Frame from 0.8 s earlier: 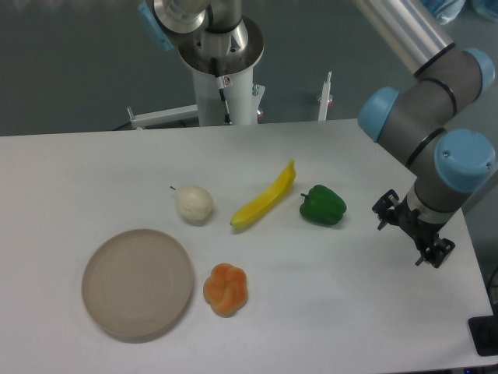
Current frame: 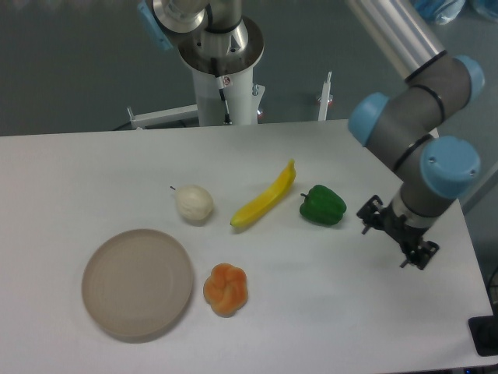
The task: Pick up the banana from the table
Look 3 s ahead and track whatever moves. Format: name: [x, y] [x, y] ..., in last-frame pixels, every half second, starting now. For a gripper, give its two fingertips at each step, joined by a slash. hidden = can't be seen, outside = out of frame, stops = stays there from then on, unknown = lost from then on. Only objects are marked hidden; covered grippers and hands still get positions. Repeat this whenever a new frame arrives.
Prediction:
yellow banana: [266, 199] [266, 199] [266, 199] [269, 199] [272, 199] [302, 203] [354, 217]
gripper: [404, 262]/[368, 232] [318, 249]/[289, 216] [270, 226]/[244, 198] [257, 229]/[233, 203] [253, 220]/[249, 216] [279, 226]/[276, 224] [339, 246]/[335, 243]

